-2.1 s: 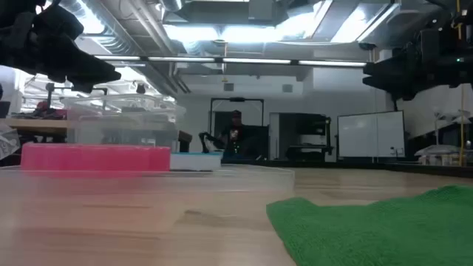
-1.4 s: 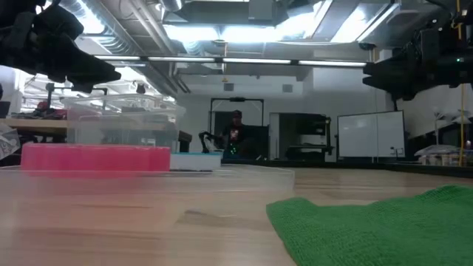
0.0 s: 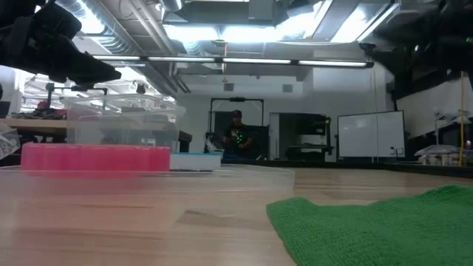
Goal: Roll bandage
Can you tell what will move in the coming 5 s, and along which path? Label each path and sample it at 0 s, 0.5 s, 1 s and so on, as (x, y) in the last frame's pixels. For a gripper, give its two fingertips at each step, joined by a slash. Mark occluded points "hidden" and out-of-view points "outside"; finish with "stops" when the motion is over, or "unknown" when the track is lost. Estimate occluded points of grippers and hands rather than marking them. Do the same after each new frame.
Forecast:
green cloth: (395, 229) (395, 229) (395, 229) (395, 229) (395, 229) (395, 229) (402, 229) (415, 229) (416, 225) (413, 198) (395, 144)
robot's left gripper: (119, 79)/(113, 76) (120, 79)/(113, 76) (120, 79)/(113, 75) (120, 78)/(113, 75) (120, 79)/(113, 75) (119, 79)/(113, 75) (119, 79)/(113, 76) (119, 79)/(113, 76) (119, 79)/(113, 76) (124, 59)/(119, 50) (125, 39)/(120, 29)
robot's right gripper: (372, 33)/(363, 52) outside/(376, 0) (365, 29)/(362, 41) (455, 69)/(451, 91) outside outside outside outside outside outside (448, 83)/(452, 88)

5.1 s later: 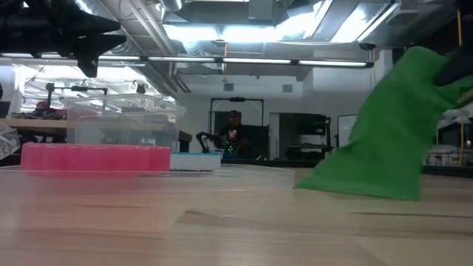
green cloth: (391, 133) (371, 118) (366, 100) (359, 105) (350, 115) (374, 129) (397, 143) (413, 160) (414, 175) stops
robot's left gripper: (126, 40)/(121, 30) (126, 41)/(121, 31) (127, 42)/(122, 32) (126, 48)/(122, 38) (126, 57)/(122, 48) (126, 58)/(122, 49) (125, 66)/(121, 57) (124, 69)/(121, 61) (124, 73)/(121, 64) (124, 69)/(118, 58) (133, 48)/(126, 36)
robot's right gripper: (438, 84)/(442, 88) (406, 74)/(410, 76) (393, 59)/(397, 59) (367, 64)/(369, 61) (372, 77)/(373, 76) (390, 88)/(390, 88) (426, 126)/(422, 126) (469, 153)/(451, 151) outside/(460, 154) (460, 141)/(433, 145) (392, 55)/(383, 80)

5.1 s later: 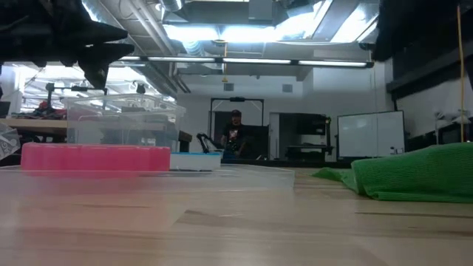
green cloth: (414, 175) (414, 175) (414, 175) (414, 175) (414, 175) (414, 175) (414, 175) (405, 173) (395, 170) (384, 166) (381, 165)
robot's left gripper: (134, 50)/(127, 39) (144, 28)/(134, 19) (217, 71)/(211, 70) (284, 93)/(283, 93) (319, 119)/(319, 120) (318, 145)/(318, 145) (326, 167)/(326, 167) (311, 174)/(311, 174) (309, 175)/(309, 175) stops
robot's right gripper: (380, 37)/(376, 65) (399, 67)/(405, 91) (416, 75)/(430, 99) (466, 113)/outside outside outside outside outside (418, 188)/(428, 177) (399, 173)/(414, 163) (381, 159)/(398, 150)

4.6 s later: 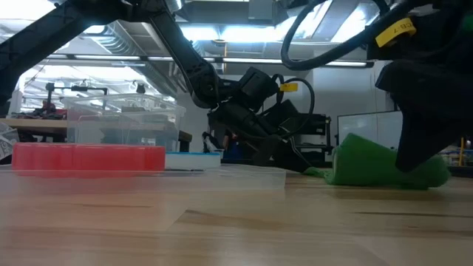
green cloth: (384, 165) (380, 165) (380, 165) (380, 165) (376, 165) (368, 166) (360, 166) (356, 166) (348, 165) (339, 164) (336, 163)
robot's right gripper: (398, 170)/(415, 161) (379, 157)/(396, 148) (424, 104)/(441, 99) (468, 171)/outside (442, 183)/(459, 173) (408, 170)/(427, 161) (397, 158)/(418, 151) (386, 152)/(407, 146) (364, 156)/(384, 151) (357, 159)/(376, 153) (350, 151)/(370, 146)

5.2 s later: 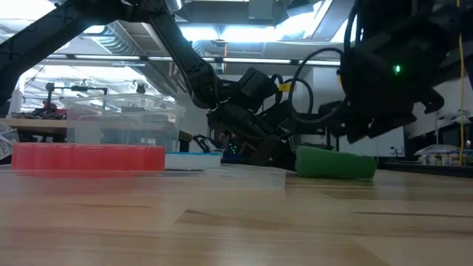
robot's left gripper: (307, 177)/(307, 177) (305, 176)/(305, 176) (305, 176)/(305, 176) (307, 177)/(307, 177) (307, 172)/(307, 172) (299, 166)/(299, 166) (298, 167)/(298, 167) stops
robot's right gripper: (349, 141)/(368, 136) (333, 125)/(353, 126) (335, 163)/(354, 160) (335, 161)/(354, 156) (334, 162)/(352, 157) (335, 164)/(354, 159) (332, 160)/(350, 156) (331, 151)/(348, 146) (328, 149)/(344, 142) (328, 132)/(343, 127) (352, 116)/(369, 118)

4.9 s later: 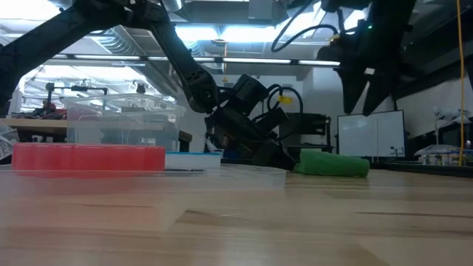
green cloth: (333, 163) (333, 163) (332, 163) (327, 163) (319, 162) (311, 162) (306, 161) (305, 160) (302, 161) (295, 162) (291, 162)
robot's left gripper: (298, 170)/(298, 170) (297, 171)/(297, 171) (297, 171)/(297, 171) (297, 171)/(297, 171) (297, 171)/(297, 171) (298, 168)/(298, 168) (295, 156)/(295, 156) (288, 156)/(288, 156) (272, 167)/(272, 167) (269, 139)/(269, 139) (211, 67)/(211, 67)
robot's right gripper: (346, 115)/(364, 116) (351, 136)/(365, 137) (360, 162)/(361, 161) (352, 159)/(352, 159) (341, 154)/(341, 154) (325, 157)/(325, 157) (322, 164)/(323, 164) (317, 162)/(317, 162) (313, 157)/(313, 157) (296, 157)/(309, 158) (289, 130)/(304, 133)

